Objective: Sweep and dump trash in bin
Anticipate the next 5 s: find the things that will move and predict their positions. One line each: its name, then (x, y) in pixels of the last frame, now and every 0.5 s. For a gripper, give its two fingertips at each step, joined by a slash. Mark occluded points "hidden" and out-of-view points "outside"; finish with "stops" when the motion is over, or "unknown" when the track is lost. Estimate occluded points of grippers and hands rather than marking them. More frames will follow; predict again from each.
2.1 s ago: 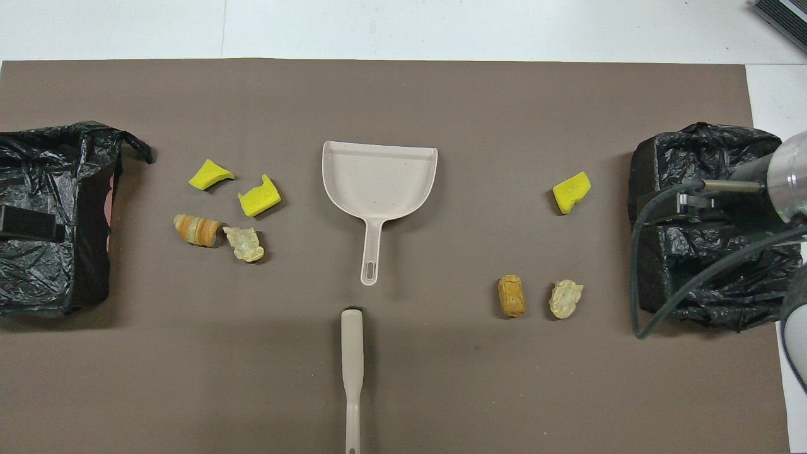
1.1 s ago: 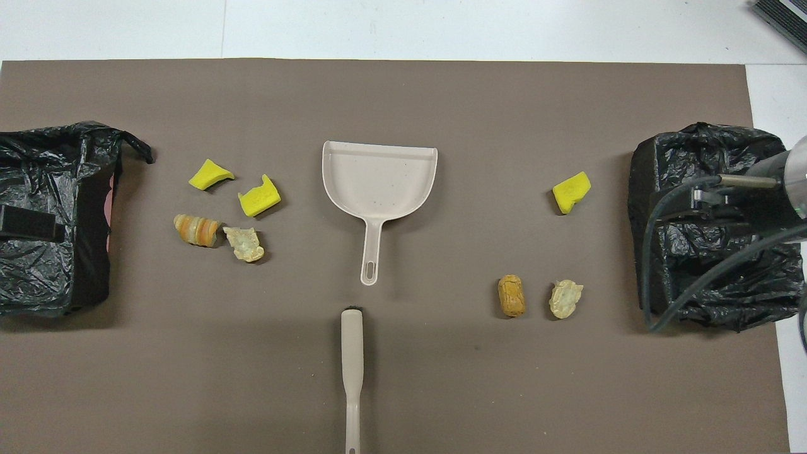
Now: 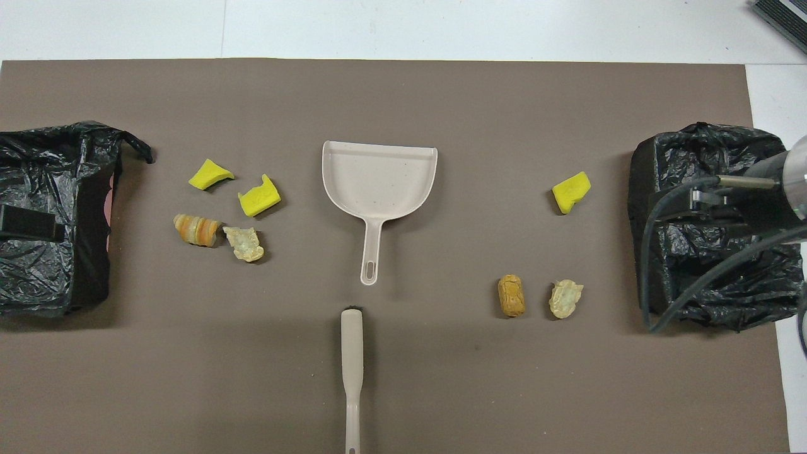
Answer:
beige hand brush: (352, 385) (352, 385) (352, 385) (352, 385) (352, 385) (352, 385) (352, 385) (352, 385) (330, 383) (273, 367) (179, 312)
robot's left gripper: (55, 233)/outside (55, 233)/outside (55, 233)/outside (85, 241)/(12, 240) (231, 326)/(165, 323) (325, 382)/(268, 377) (372, 419)/(322, 413) (367, 421)/(336, 418) (342, 425)/(328, 423) (281, 406)/(266, 405) (186, 346)/(170, 349)
robot's right gripper: (730, 228)/(654, 219) (728, 229)/(653, 220) (721, 229)/(646, 220) (642, 209)/(573, 199) (550, 180)/(488, 170) (488, 174)/(433, 166) (426, 204)/(376, 197) (398, 220)/(351, 214) (395, 238)/(353, 235) (387, 244)/(358, 242) (382, 241)/(367, 241)

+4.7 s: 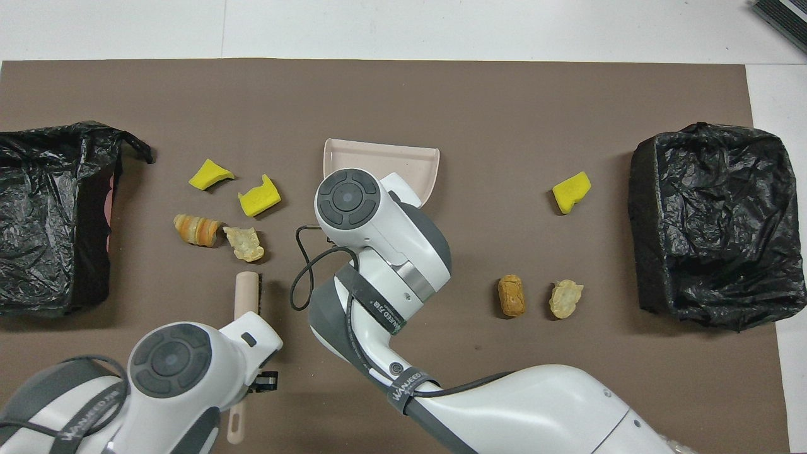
beige dustpan: (378, 197) (376, 185) (366, 181) (366, 197) (370, 219) (373, 242) stops
beige hand brush: (242, 354) (135, 282) (136, 256) (171, 250) (216, 250) (261, 251) (296, 240) (230, 205) (213, 186) (248, 226) (277, 252)
yellow sponge wedge: (211, 174) (211, 174) (211, 174) (226, 172) (246, 170) (267, 168) (293, 165) (265, 183) (265, 183) (293, 208) (317, 228)
notched yellow sponge piece: (260, 197) (260, 197) (260, 197) (268, 196) (279, 196) (290, 195) (317, 193) (306, 204) (306, 204) (322, 212) (337, 209)
orange-striped croissant piece: (197, 230) (197, 230) (197, 230) (223, 230) (259, 231) (296, 232) (333, 230) (319, 237) (319, 237) (330, 248) (348, 262)
pale pastry piece: (245, 243) (245, 243) (245, 243) (257, 250) (273, 258) (290, 267) (297, 277) (296, 276) (296, 276) (296, 276) (301, 283)
robot's left gripper: (247, 383)/(232, 384) (147, 313)/(131, 317) (142, 280)/(128, 284) (179, 274)/(166, 276) (221, 269)/(208, 271) (273, 279)/(260, 281) (309, 271)/(296, 273) (228, 237)/(214, 236) (207, 217)/(194, 212) (240, 253)/(229, 246) (282, 288)/(270, 285)
robot's right gripper: (380, 244)/(364, 243) (393, 229)/(378, 231) (410, 211)/(397, 221) (419, 209)/(413, 223) (427, 215)/(428, 231) (428, 222)/(429, 237) stops

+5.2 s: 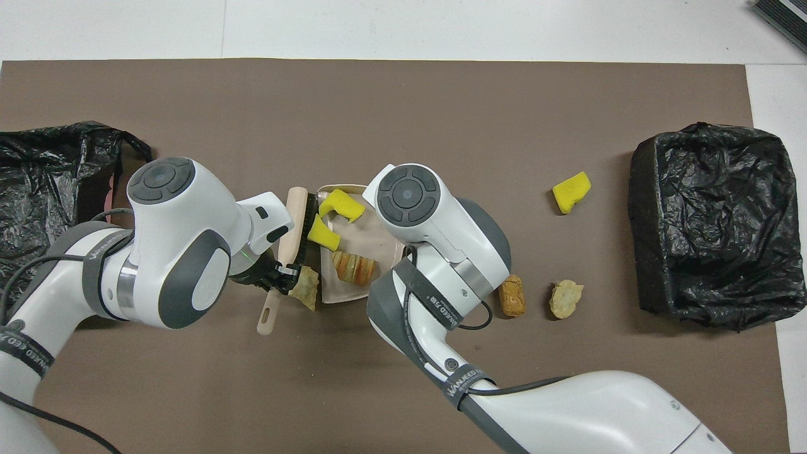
beige dustpan: (372, 242) (372, 242) (373, 246) (373, 247) (373, 247) (375, 248) (380, 246) (404, 237) (474, 218) (597, 207) (722, 216)
beige hand brush: (284, 257) (243, 273) (266, 301) (302, 285) (322, 261) (317, 284) (282, 295) (280, 323) (315, 355) (334, 364) (335, 363)
yellow sponge wedge: (323, 233) (318, 235) (319, 238) (321, 235) (341, 215) (345, 226) (347, 222) (369, 211) (440, 191) (558, 176) (682, 181)
notched yellow sponge piece: (342, 206) (339, 209) (340, 213) (343, 213) (362, 214) (364, 214) (368, 211) (392, 202) (465, 181) (586, 166) (714, 175)
orange-striped croissant piece: (356, 267) (353, 267) (355, 271) (356, 272) (370, 269) (371, 271) (376, 267) (401, 259) (474, 245) (590, 238) (710, 248)
pale pastry piece: (304, 286) (304, 286) (304, 286) (321, 272) (350, 250) (354, 251) (359, 248) (383, 239) (456, 221) (574, 210) (697, 218)
robot's left gripper: (286, 287)/(273, 286) (255, 298)/(241, 302) (275, 339)/(261, 344) (319, 311)/(306, 314) (337, 288)/(324, 291) (325, 311)/(312, 312) (272, 304)/(257, 306) (280, 359)/(264, 360) (336, 385)/(322, 386) (345, 395)/(332, 396) (353, 386)/(322, 390)
robot's right gripper: (428, 225)/(429, 240) (428, 225)/(429, 240) (430, 228)/(431, 244) (431, 230)/(432, 245) (431, 231)/(433, 246) (433, 232)/(434, 247) (433, 232)/(435, 247) (462, 220)/(463, 235) (548, 204)/(549, 221) (671, 194)/(671, 212) outside

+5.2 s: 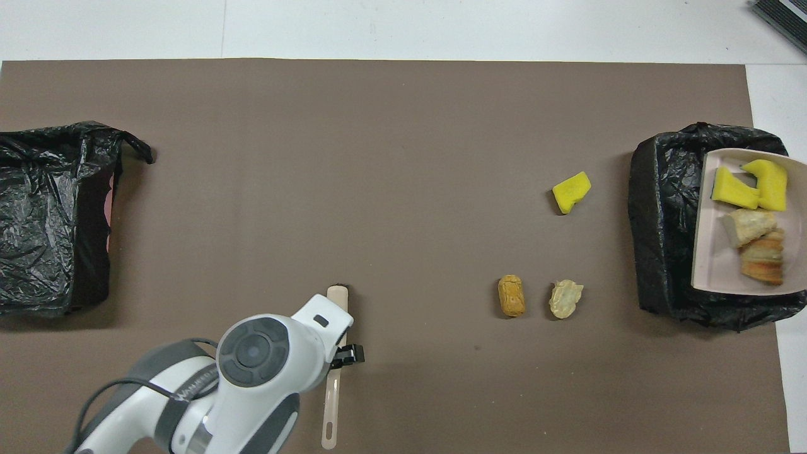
beige dustpan: (772, 224) (781, 222) (772, 218) (780, 217) (788, 217) hidden hidden hidden hidden hidden hidden
yellow sponge wedge: (734, 189) (739, 189) (714, 187) (692, 184) (692, 184) (692, 184) (692, 184) hidden hidden hidden hidden
notched yellow sponge piece: (768, 184) (777, 181) (753, 179) (735, 190) (750, 194) hidden hidden hidden hidden hidden hidden
orange-striped croissant piece: (762, 256) (772, 252) (744, 249) (691, 268) (706, 289) (706, 289) (706, 289) hidden hidden hidden hidden
pale pastry piece: (749, 226) (754, 223) (725, 219) (678, 219) stops
robot's left gripper: (348, 356)/(299, 365) (256, 287)/(204, 297) (189, 263)/(133, 270) (139, 225)/(77, 236) (105, 233)/(33, 244) (88, 238)/(13, 248) (82, 239)/(6, 248) stops

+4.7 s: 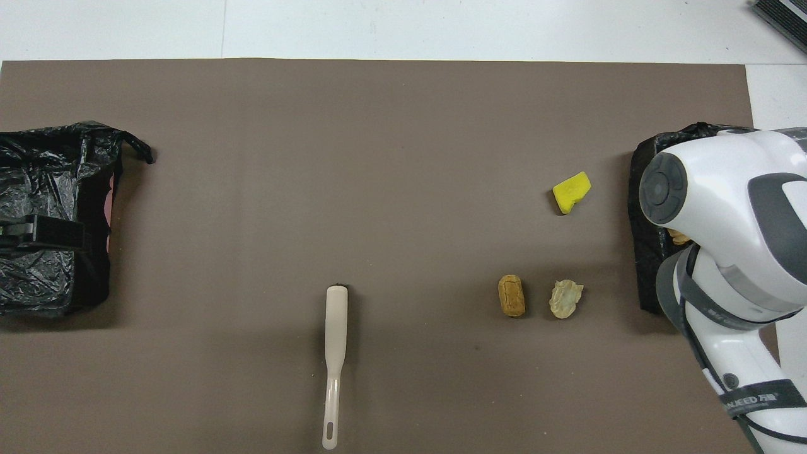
beige dustpan: hidden hidden (771, 189) (743, 166) (695, 144) (629, 119) (546, 102) (468, 119) (393, 158) (357, 179) (336, 192)
robot's right gripper: outside outside outside outside outside (718, 146)/(706, 163) (595, 154)/(579, 164) (487, 172)/(470, 176) (400, 206)/(385, 206) (357, 234)/(341, 234) (345, 242)/(329, 242)

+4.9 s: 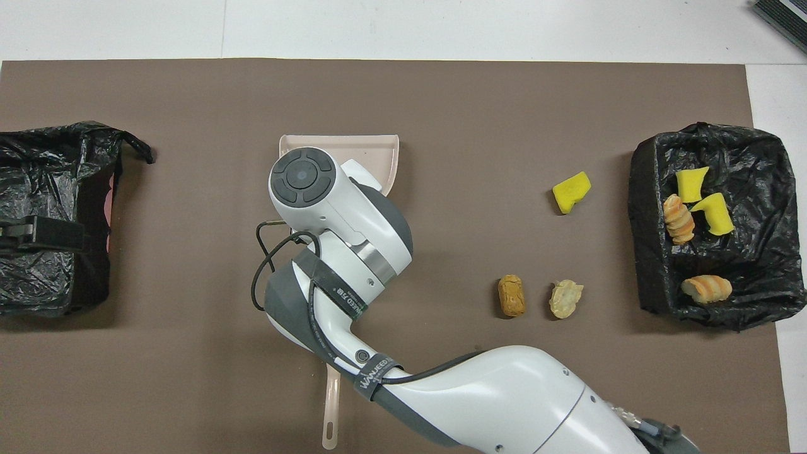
beige hand brush: (334, 363) (334, 363) (334, 363) (334, 363) (334, 363) (334, 363) (334, 363) (338, 362) (400, 357) (493, 346) (542, 337)
robot's left gripper: (81, 243)/(6, 249) (81, 243)/(6, 249) (81, 243)/(6, 249) (81, 243)/(6, 249) (81, 243)/(6, 249) (88, 244)/(12, 248) (141, 194)/(70, 193) (231, 168)/(174, 165) (287, 186)/(236, 181) (347, 236)/(300, 227) (349, 252)/(303, 243)
robot's right gripper: (346, 241)/(330, 241) (342, 241)/(326, 242) (339, 239)/(317, 239) (343, 258)/(306, 256) (339, 352)/(302, 351) (355, 415)/(319, 413) (350, 425)/(322, 424) (339, 420)/(325, 419) (390, 417)/(375, 414) (502, 404)/(486, 399) (580, 381)/(565, 375)

